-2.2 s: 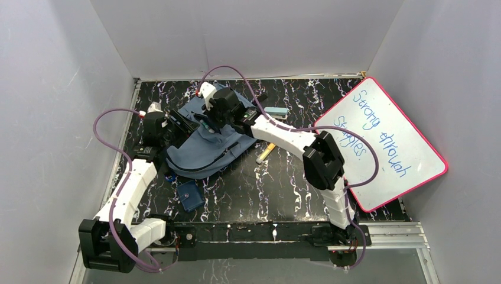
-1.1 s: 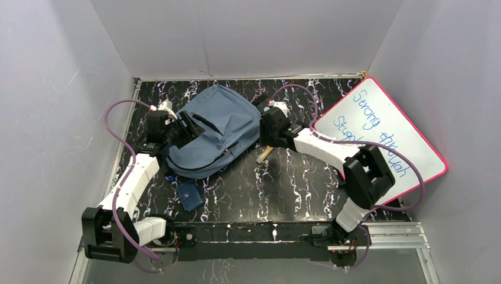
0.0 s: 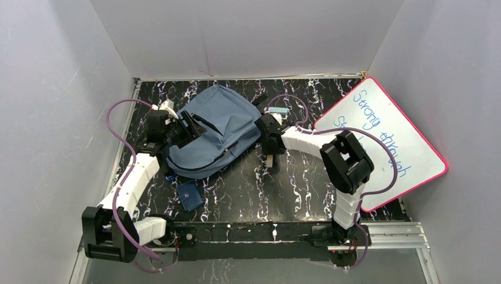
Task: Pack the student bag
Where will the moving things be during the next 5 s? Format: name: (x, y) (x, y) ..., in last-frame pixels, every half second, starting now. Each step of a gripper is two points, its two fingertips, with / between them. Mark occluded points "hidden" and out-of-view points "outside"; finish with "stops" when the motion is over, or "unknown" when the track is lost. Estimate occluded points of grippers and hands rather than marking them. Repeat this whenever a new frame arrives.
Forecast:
orange and yellow highlighter: (270, 155) (270, 155) (271, 155) (273, 155) (264, 147) (252, 136) (244, 129) (242, 129) (193, 119) (189, 138) (189, 141)
robot's left gripper: (195, 136)/(206, 129) (196, 136)/(207, 129) (197, 136)/(207, 129) (197, 136)/(208, 129) (219, 123)/(231, 117) (234, 130)/(246, 126) (241, 127)/(246, 126) (241, 126)/(243, 125) (192, 117)/(194, 115) (187, 137)/(190, 135) (187, 138)/(190, 136)
robot's right gripper: (267, 153)/(275, 153) (268, 157)/(275, 156) (269, 158)/(276, 157) (271, 159)/(276, 158) (259, 142)/(264, 141) (244, 135)/(248, 135) (242, 136)/(246, 136) (242, 134)/(250, 133) (236, 122)/(245, 119) (211, 132)/(220, 122) (214, 128)/(223, 116)

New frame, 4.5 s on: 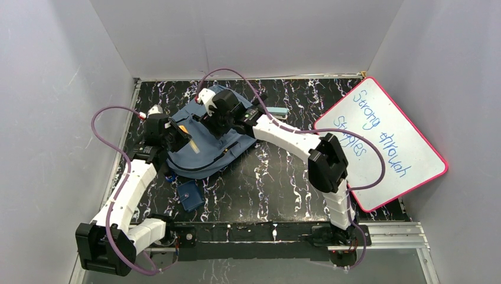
orange and yellow highlighter: (189, 139) (189, 141) (191, 139) (194, 128) (198, 122) hidden hidden hidden hidden hidden hidden
robot's left gripper: (187, 138)/(190, 136) (187, 138)/(190, 136) (189, 138)/(191, 136) (193, 126)/(194, 124) (196, 120)/(197, 118) (203, 122)/(204, 120) (214, 121)/(215, 118) (211, 125)/(215, 117) (194, 127)/(200, 120) (186, 130)/(193, 123) (188, 130)/(196, 125)
robot's right gripper: (211, 132)/(220, 121) (215, 128)/(223, 116) (216, 120)/(217, 118) (215, 122)/(215, 122) (213, 122)/(213, 122) (212, 121)/(212, 121) (210, 121)/(210, 121) (211, 120)/(211, 120) (213, 124)/(215, 122) (241, 120)/(247, 117) (277, 123)/(283, 123)

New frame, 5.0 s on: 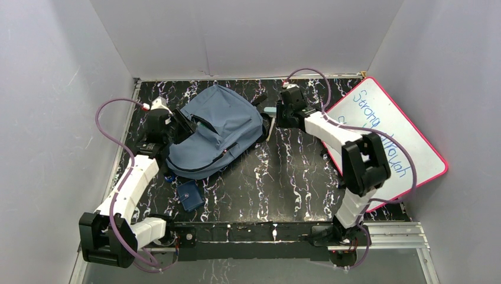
thin white pen with yellow cap: (271, 130) (271, 130) (271, 130) (271, 130) (272, 130) hidden hidden (277, 142) stops
robot's right gripper: (277, 123)/(283, 123) (272, 121)/(277, 121) (272, 120)/(277, 120) (272, 123)/(277, 123) (272, 125)/(276, 125) (273, 135)/(276, 135) (272, 145)/(278, 143) (280, 135)/(286, 134) (279, 140)/(285, 139) stops

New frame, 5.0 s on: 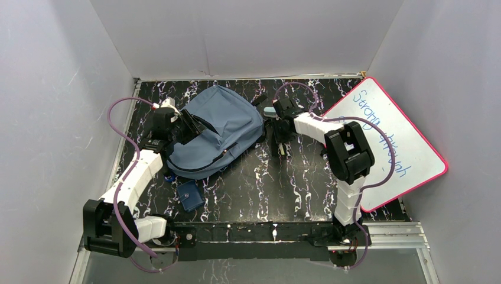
thin white pen with yellow cap: (280, 143) (282, 143) (274, 122) (253, 120) (245, 123) (243, 124) (242, 121) (238, 121) (214, 128) (181, 141) (183, 139)
robot's left gripper: (198, 132)/(205, 127) (198, 132)/(205, 127) (216, 119)/(224, 115) (230, 117)/(241, 113) (234, 115)/(244, 110) (238, 115)/(244, 112) (241, 115)/(245, 113) (241, 114)/(244, 113) (207, 119)/(209, 117) (175, 137)/(178, 134) (177, 135)/(179, 133)
robot's right gripper: (278, 143)/(284, 142) (281, 142)/(282, 142) (273, 122)/(275, 122) (249, 119)/(250, 119) (243, 123)/(244, 124) (240, 125)/(241, 126) (240, 120)/(241, 120) (239, 120)/(242, 120) (233, 114)/(239, 113) (205, 129)/(215, 117) (214, 122)/(221, 112)

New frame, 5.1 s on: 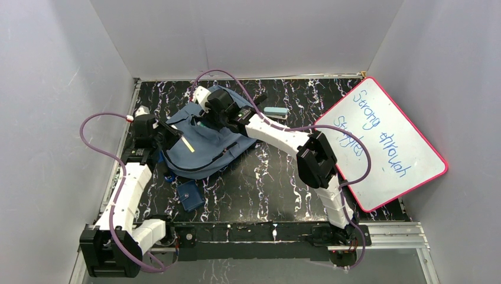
thin white pen with yellow cap: (183, 139) (191, 131) (195, 125) (202, 127) (205, 124) (206, 121) hidden hidden hidden hidden hidden
robot's left gripper: (179, 134)/(181, 132) (187, 124)/(188, 121) (188, 120)/(189, 117) (200, 124)/(201, 122) (202, 120)/(203, 117) (204, 118)/(204, 116) (208, 117)/(208, 115) (214, 118)/(215, 115) (210, 123)/(214, 114) (204, 126)/(207, 121) (215, 124)/(224, 121)
robot's right gripper: (215, 120)/(220, 113) (214, 118)/(214, 118) (212, 118)/(212, 118) (211, 118)/(211, 118) (211, 118)/(211, 118) (211, 118)/(211, 118) (211, 118)/(211, 118) (210, 117)/(210, 117) (212, 119)/(214, 117) (223, 113)/(230, 109) (270, 117)/(278, 116)

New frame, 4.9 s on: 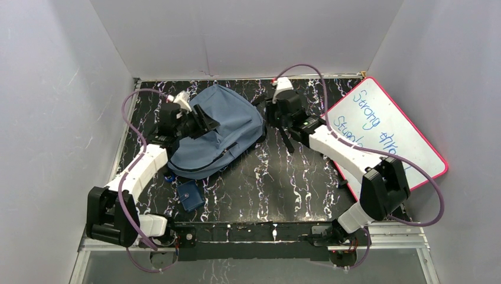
blue backpack: (214, 132) (214, 132) (213, 132) (211, 131) (209, 131) (208, 130) (198, 128) (184, 126) (191, 127) (223, 134) (226, 134)
small bright blue item: (170, 178) (170, 178) hidden hidden hidden hidden hidden hidden hidden (145, 164) (156, 172)
robot's left gripper: (211, 128)/(219, 124) (235, 123)/(248, 126) (244, 130)/(255, 142) (240, 122)/(250, 133) (240, 118)/(252, 130) (239, 124)/(243, 130) (232, 118)/(233, 119) (211, 106)/(213, 106) (218, 110)/(219, 111) (256, 131)/(257, 132) (249, 116)/(257, 120)
robot's right gripper: (264, 116)/(272, 115) (278, 126)/(288, 126) (279, 132)/(289, 133) (279, 134)/(289, 135) (280, 136)/(291, 137) (281, 137)/(292, 138) (281, 136)/(291, 138) (280, 137)/(290, 139) (280, 137)/(290, 139) (287, 133)/(298, 135) (290, 129)/(304, 131)

